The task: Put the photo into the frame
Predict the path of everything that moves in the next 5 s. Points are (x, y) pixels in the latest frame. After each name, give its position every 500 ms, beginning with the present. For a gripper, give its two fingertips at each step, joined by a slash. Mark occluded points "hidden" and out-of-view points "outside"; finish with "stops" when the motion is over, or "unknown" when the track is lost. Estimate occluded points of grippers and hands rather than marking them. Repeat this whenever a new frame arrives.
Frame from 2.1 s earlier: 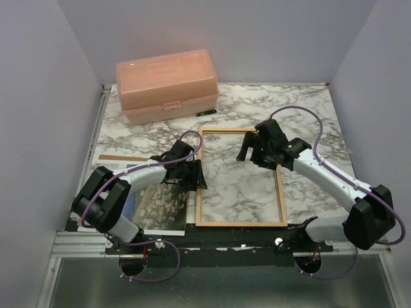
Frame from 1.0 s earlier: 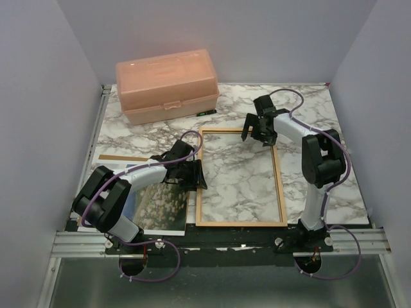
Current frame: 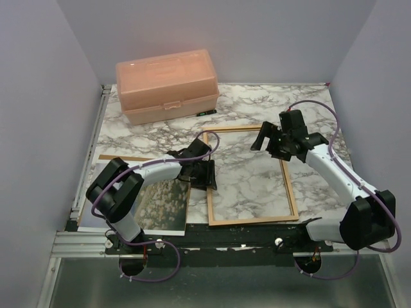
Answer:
robot's left gripper: (206, 188)/(216, 188) (198, 184)/(213, 184) (188, 163)/(207, 164) (179, 160)/(198, 161) (177, 165)/(198, 165) (166, 168)/(188, 164) (154, 166)/(176, 162) (169, 165)/(188, 162) (172, 168)/(192, 164) (171, 169)/(191, 165) (170, 170)/(190, 167)
robot's right gripper: (253, 147)/(273, 155) (254, 156)/(273, 162) (226, 177)/(242, 179) (205, 185)/(217, 184) (209, 180)/(213, 180) (206, 178)/(221, 177) (193, 177)/(211, 175) (172, 165)/(188, 165) (176, 161)/(191, 163) (173, 161)/(187, 164) (171, 163)/(183, 167)

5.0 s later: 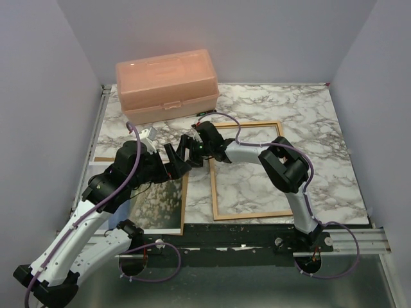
robot's right gripper: (171, 163)/(183, 167) (173, 159)/(188, 161) (172, 158)/(186, 160) (172, 158)/(185, 160) (175, 160)/(190, 161) (176, 158)/(191, 159) (174, 165)/(189, 165) (175, 163)/(190, 164) (169, 162)/(183, 165) (164, 167)/(176, 170) (166, 164)/(181, 167)

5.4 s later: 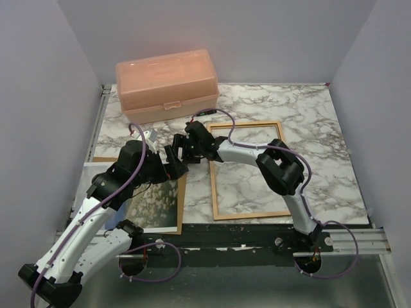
landscape photo: (127, 197) (123, 197) (122, 198) (122, 198) (122, 198) (119, 197) (116, 196) (116, 196) (134, 187) (168, 188) (194, 196)
brown backing board: (133, 195) (128, 196) (127, 196) (126, 196) (125, 196) (123, 197) stops
robot's right gripper: (168, 161)/(182, 163) (163, 160)/(177, 163) (160, 156)/(174, 159) (158, 154)/(171, 158) (157, 153)/(169, 157) (157, 157)/(167, 162) (148, 173)/(160, 176) (150, 181)/(161, 184) (167, 181)/(167, 181) (211, 185)/(212, 185) (228, 194)/(244, 201)

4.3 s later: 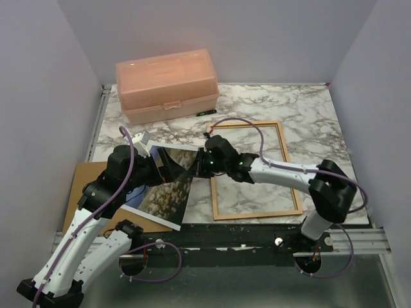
landscape photo: (150, 183) (194, 196) (195, 196) (195, 196) (195, 196) (191, 200) (187, 204) (194, 190) (205, 181) stops
robot's left gripper: (165, 173)/(185, 169) (170, 175)/(189, 170) (169, 180)/(189, 174) (165, 180)/(186, 175) (175, 172)/(192, 171) (175, 173)/(193, 172) (175, 173)/(192, 172) (175, 173)/(192, 172) (175, 173)/(192, 172) (177, 174)/(194, 172) (180, 182)/(198, 178)
robot's right gripper: (187, 174)/(187, 174) (229, 196)/(234, 198) (229, 188)/(249, 193) (223, 179)/(245, 179) (209, 165)/(226, 164) (205, 171)/(217, 169) (213, 181)/(215, 181) (219, 177)/(219, 177) (232, 174)/(240, 176) (235, 176)/(253, 180) (230, 183)/(245, 188)

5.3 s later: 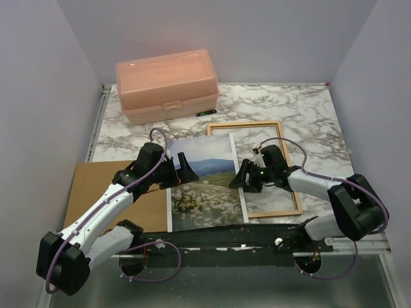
landscape photo: (205, 182) (203, 180) (227, 145) (263, 128) (252, 148) (219, 155) (220, 160) (227, 167) stops
robot's left gripper: (180, 182)/(198, 178) (179, 184)/(197, 179) (179, 183)/(197, 179) (179, 184)/(197, 180) (179, 184)/(197, 179) (180, 181)/(198, 177) (181, 184)/(197, 178) (186, 184)/(197, 177) (187, 187)/(198, 179) (199, 187)/(204, 181) (206, 185)/(207, 184)
robot's right gripper: (230, 186)/(239, 190) (233, 188)/(233, 188) (243, 154)/(243, 154) (272, 132)/(272, 132) (267, 148)/(267, 148) (230, 163)/(231, 163) (203, 172)/(220, 173) (202, 164)/(218, 167) (225, 164)/(242, 170) (231, 167)/(248, 173) (235, 168)/(253, 173)

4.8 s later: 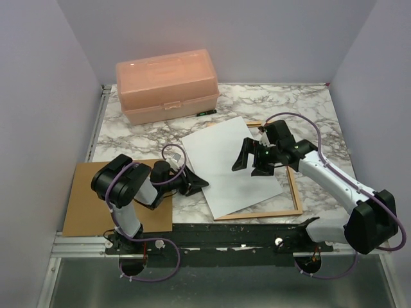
landscape photo: (230, 166) (229, 165) (229, 166) (232, 168) (234, 167) (244, 167) (254, 167) stops
robot's left gripper: (205, 186)/(208, 182) (206, 183)/(206, 183) (204, 184)/(204, 184) (206, 185)/(206, 185) (208, 182)/(208, 182) (216, 179)/(216, 179) (224, 178)/(225, 178) (225, 178)/(227, 178) (210, 171)/(228, 170) (190, 166)/(210, 165) (175, 159)/(195, 160)
robot's right gripper: (234, 168)/(252, 173) (236, 168)/(255, 173) (242, 163)/(261, 168) (245, 161)/(265, 165) (246, 160)/(265, 163) (245, 156)/(264, 159) (245, 154)/(264, 156) (244, 153)/(264, 156) (244, 153)/(264, 156) (242, 158)/(261, 162) (230, 173)/(248, 178)

